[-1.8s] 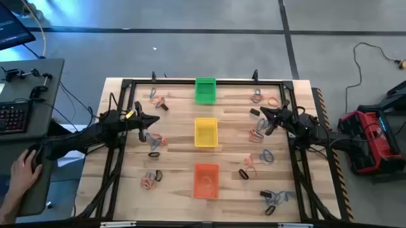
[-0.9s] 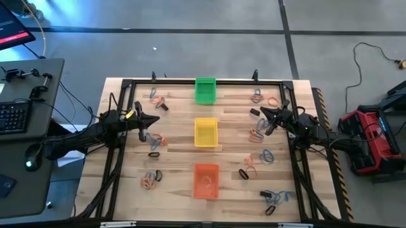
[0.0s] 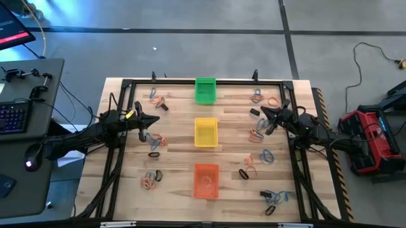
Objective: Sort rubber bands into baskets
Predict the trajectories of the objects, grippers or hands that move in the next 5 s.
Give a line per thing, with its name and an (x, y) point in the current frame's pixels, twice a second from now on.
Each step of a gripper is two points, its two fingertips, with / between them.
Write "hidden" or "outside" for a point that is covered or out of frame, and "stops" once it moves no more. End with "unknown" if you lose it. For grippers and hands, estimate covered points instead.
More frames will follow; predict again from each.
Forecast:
robot's right gripper: (261, 107)/(261, 107) (259, 110)/(259, 110) (248, 120)/(248, 120) (241, 129)/(241, 128) (241, 147)/(241, 142) (248, 158)/(248, 153) (249, 161)/(248, 156) (249, 163)/(247, 155) (249, 161)/(248, 158) (247, 160)/(247, 159) (245, 160)/(245, 159)

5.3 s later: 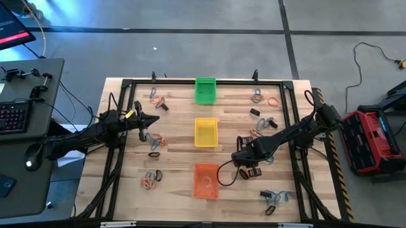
robot's left gripper: (159, 117)/(159, 117) (159, 117)/(159, 118) (159, 117)/(159, 117) (159, 117)/(159, 117) (159, 117)/(159, 117) (159, 117)/(159, 117) (159, 117)/(159, 117) (159, 117)/(159, 117) (159, 113)/(159, 113) (162, 109)/(162, 109) (164, 100)/(164, 100)
robot's right gripper: (247, 162)/(246, 157) (248, 164)/(246, 159) (246, 162)/(245, 162) (231, 155)/(231, 155) (210, 144)/(210, 144) (204, 129)/(204, 129) (205, 133)/(205, 133) (205, 136)/(206, 132) (204, 127)/(204, 127) (205, 126)/(205, 126) (218, 127)/(218, 127)

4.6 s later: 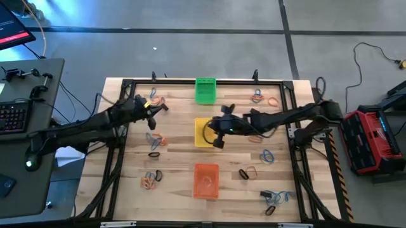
blue rubber band: (153, 93) (153, 93) (153, 93) (153, 93) (153, 93) (153, 93) (156, 93) (165, 94) (175, 102) (187, 136) (198, 158)
robot's left gripper: (162, 107)/(162, 107) (163, 97)/(163, 97) (156, 92)/(159, 93) (153, 90)/(157, 93) (152, 91)/(156, 94) (154, 91)/(155, 92) (157, 94)/(157, 94) (162, 88)/(162, 88) (177, 103)/(177, 103) (192, 136)/(192, 136) (205, 161)/(205, 161)
robot's right gripper: (209, 125)/(209, 125) (219, 129)/(219, 129) (219, 132)/(219, 132) stops

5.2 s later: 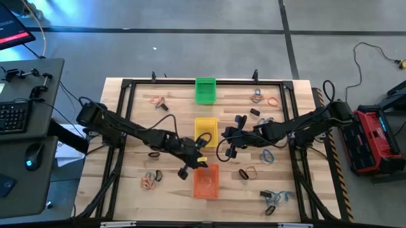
robot's left gripper: (208, 167)/(208, 167) (210, 176)/(210, 176) (208, 174)/(208, 174) (209, 167)/(206, 172) (204, 159)/(203, 160) (196, 148)/(196, 148) (197, 139)/(197, 139) (197, 127)/(197, 127) stops
robot's right gripper: (222, 135)/(222, 135) (223, 133)/(223, 133) (223, 133)/(223, 133) (223, 133)/(223, 133) (223, 134)/(223, 134) (222, 132)/(222, 132) (219, 124)/(219, 124) (219, 116)/(219, 116) (220, 119)/(220, 119) (240, 121)/(240, 121) (249, 115)/(251, 112)

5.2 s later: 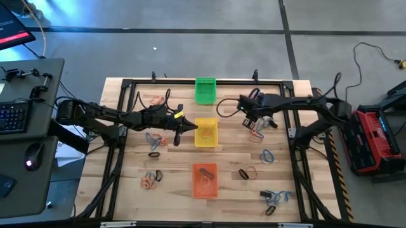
robot's left gripper: (198, 127)/(198, 127) (197, 125)/(197, 125) (191, 126)/(191, 126) (191, 122)/(191, 123) stops
robot's right gripper: (251, 115)/(254, 110) (254, 113)/(257, 109) (254, 112)/(254, 111) (245, 110)/(245, 110) (220, 94)/(220, 94) (213, 85)/(213, 85) (207, 87)/(207, 87) (208, 92)/(208, 92) (209, 93)/(209, 93) (208, 93)/(211, 90) (203, 88)/(203, 88)

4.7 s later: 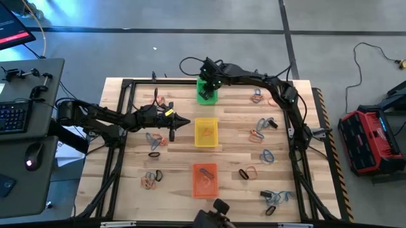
robot's left gripper: (191, 122)/(191, 122) (191, 122)/(191, 122) (191, 122)/(191, 122) (190, 139)/(190, 139) (173, 154)/(173, 154) (161, 155)/(161, 157) (154, 140)/(156, 143) stops
robot's right gripper: (205, 90)/(207, 87) (205, 88)/(205, 88) (226, 101)/(226, 101) (235, 115)/(235, 115) stops

